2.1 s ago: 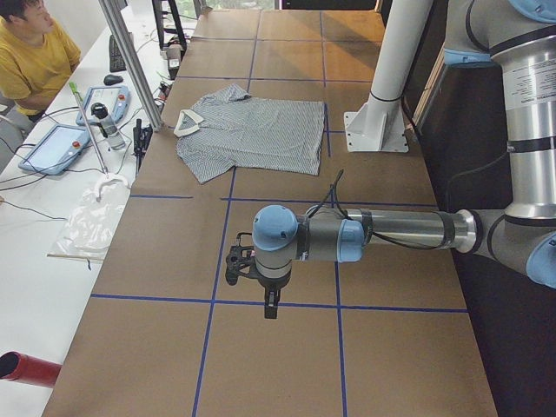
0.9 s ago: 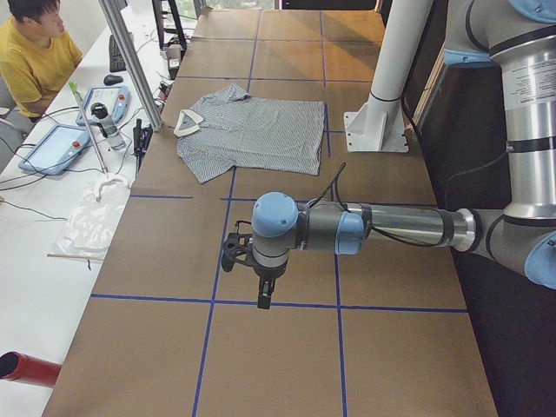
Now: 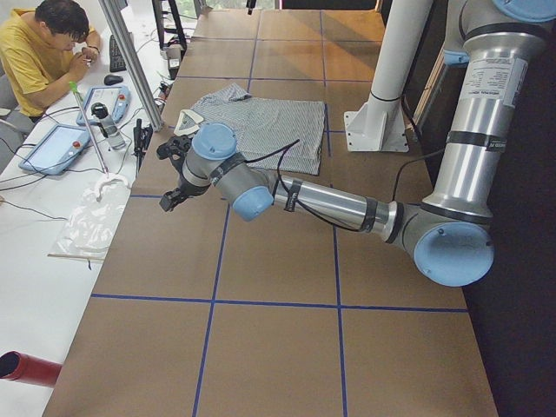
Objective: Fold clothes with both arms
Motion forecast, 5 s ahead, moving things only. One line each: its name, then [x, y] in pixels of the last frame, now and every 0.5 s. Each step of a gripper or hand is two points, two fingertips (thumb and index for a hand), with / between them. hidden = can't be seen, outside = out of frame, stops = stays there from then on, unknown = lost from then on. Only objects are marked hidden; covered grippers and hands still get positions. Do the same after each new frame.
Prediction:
robot's right gripper: [252, 16]/[250, 9] [230, 42]/[233, 36] [223, 70]/[227, 65] [226, 83]/[230, 78] [229, 87]/[233, 83] [230, 88]/[234, 83] [231, 88]/[235, 83] [232, 89]/[235, 84] [233, 87]/[233, 87] [231, 86]/[231, 85] [227, 96]/[227, 96]

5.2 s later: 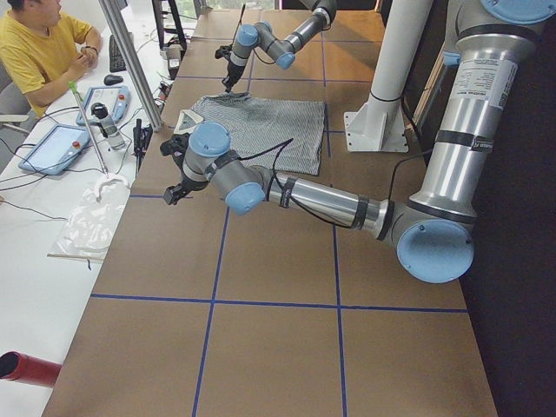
hand on the left: [84, 57]/[90, 62] [72, 63]/[79, 67] [60, 68]/[67, 73] [52, 72]/[59, 77] [53, 73]/[60, 78] [54, 74]/[61, 79] stops
hand on the right: [83, 51]/[88, 59] [71, 57]/[72, 65] [58, 63]/[57, 70] [50, 67]/[48, 74] [52, 68]/[52, 75] stops
robot's left gripper: [174, 201]/[199, 188] [173, 201]/[199, 187] [173, 192]/[197, 177] [193, 168]/[210, 154] [195, 166]/[202, 153] [194, 174]/[197, 165] [194, 181]/[197, 173] [196, 183]/[199, 174] [199, 183]/[202, 175] [199, 181]/[201, 176] [201, 172]/[201, 172]
robot's right gripper: [225, 100]/[225, 100] [226, 108]/[228, 106] [220, 102]/[230, 94] [221, 79]/[228, 69] [227, 61]/[231, 54] stops

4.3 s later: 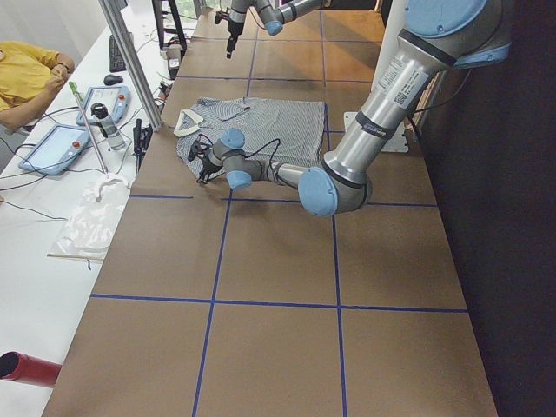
robot's left gripper: [199, 183]/[202, 175] [200, 177]/[200, 177] [205, 160]/[205, 160] [220, 138]/[220, 138] [223, 136]/[223, 135] [224, 134]/[229, 122] [236, 138]/[244, 123] [259, 145]/[268, 129] [286, 165]/[290, 146] [306, 174]/[306, 163] [310, 176]/[310, 166]
robot's right gripper: [229, 60]/[233, 53] [229, 60]/[233, 53] [229, 60]/[233, 53] [229, 60]/[233, 53] [229, 60]/[233, 53] [230, 60]/[235, 54] [255, 73]/[260, 68] [294, 85]/[299, 79] [312, 88]/[317, 82] stops

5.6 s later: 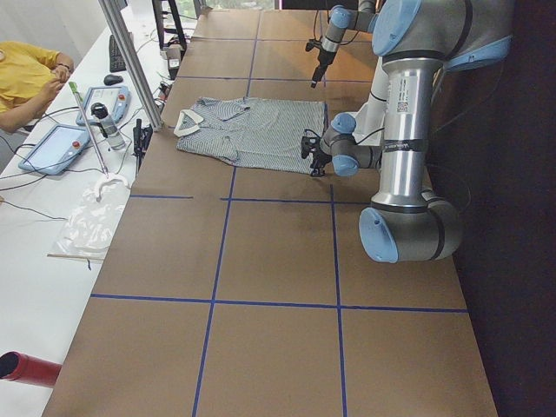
robot's left gripper: [312, 176]/[312, 168] [312, 174]/[312, 170] [312, 175]/[312, 171] [312, 176]/[312, 171] [313, 176]/[313, 171] [314, 174]/[314, 172] [314, 171]/[314, 170] [314, 162]/[314, 162] stops
robot's right gripper: [313, 89]/[318, 82] [313, 89]/[318, 82] [313, 89]/[318, 83] [313, 89]/[318, 83] [313, 89]/[318, 83] [313, 89]/[318, 83] [313, 90]/[318, 83] [313, 92]/[318, 86] [312, 103]/[316, 97] [315, 105]/[318, 100] [319, 107]/[321, 103]

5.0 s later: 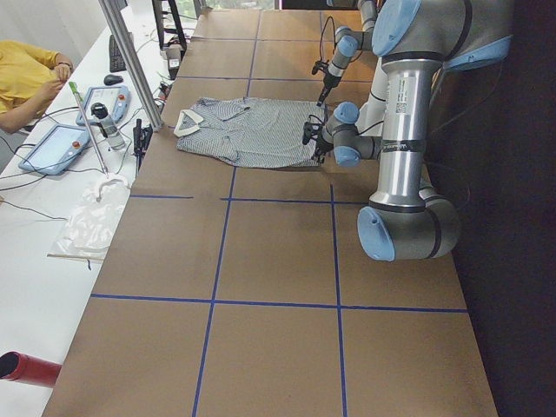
striped polo shirt: [253, 132] [255, 129] [258, 125] [261, 124] [264, 124] [258, 126] [251, 127] stops
robot's left gripper: [313, 159]/[313, 159] [313, 158]/[313, 158] [315, 144]/[315, 144] [327, 108]/[327, 107] [306, 102]/[306, 102] [264, 103]/[264, 103] [233, 114]/[233, 114] [214, 134]/[214, 134] [211, 144]/[211, 144] [213, 149]/[221, 140] [222, 150]/[233, 137]
robot's right gripper: [319, 107]/[321, 103] [320, 106]/[321, 105] [323, 93]/[324, 92] [334, 65]/[334, 65] [322, 61]/[322, 60] [290, 53]/[290, 53] [255, 66]/[255, 66] [236, 78]/[237, 78] [235, 82]/[236, 82] [231, 83]/[237, 75] [230, 76]/[235, 66]

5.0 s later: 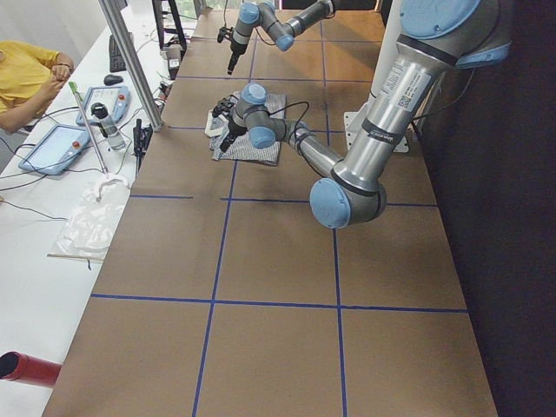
striped polo shirt: [248, 128] [248, 128] [248, 128] [248, 128] [248, 128] [245, 130] [234, 137] [223, 145] [215, 150] stops
robot's left gripper: [222, 151]/[234, 137] [249, 164]/[257, 148] [265, 165]/[268, 157] [271, 165]/[273, 157] [274, 163]/[274, 160] [264, 161]/[264, 161] [216, 170]/[217, 170] [174, 171]/[174, 171] [165, 179]/[170, 175] [166, 175]/[180, 164] [168, 175]/[182, 164]
robot's right gripper: [230, 76]/[235, 65] [230, 72]/[234, 62] [230, 72]/[234, 62] [230, 72]/[234, 62] [230, 72]/[234, 62] [230, 72]/[234, 62] [230, 72]/[235, 62] [230, 72]/[235, 62] [230, 77]/[237, 68] [227, 97]/[236, 92] [236, 116]/[245, 112]

